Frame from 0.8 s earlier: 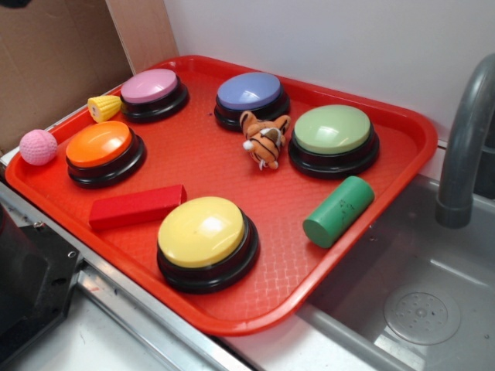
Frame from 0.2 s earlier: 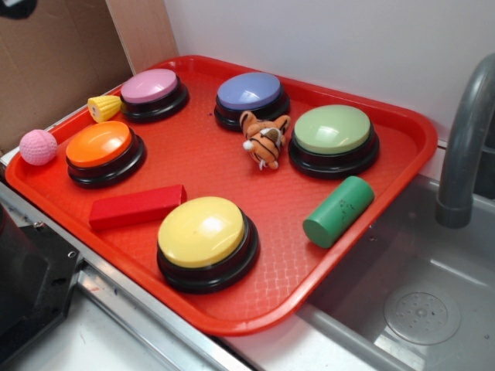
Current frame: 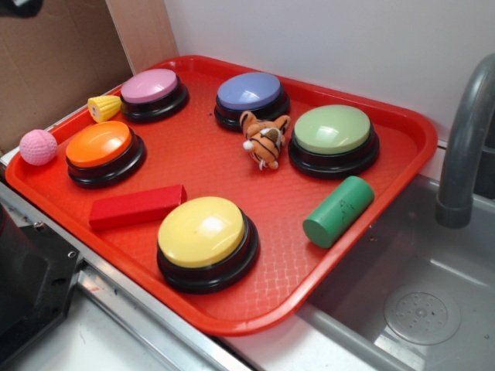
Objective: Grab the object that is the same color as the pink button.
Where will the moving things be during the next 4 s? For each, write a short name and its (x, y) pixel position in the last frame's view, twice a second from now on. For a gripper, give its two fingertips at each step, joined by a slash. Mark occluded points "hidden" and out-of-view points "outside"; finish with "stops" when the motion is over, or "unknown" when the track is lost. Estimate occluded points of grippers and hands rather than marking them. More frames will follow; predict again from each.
pink dimpled ball: (39, 148) (39, 148) (39, 148) (39, 148) (39, 148) (46, 145) (49, 145) (44, 145) (51, 83)
robot's right gripper: outside/(27, 19) outside/(23, 31) outside outside/(0, 84) outside/(36, 116) (12, 156)/(62, 134) (32, 160)/(69, 142) (34, 156)/(65, 142) (40, 95)/(76, 86)

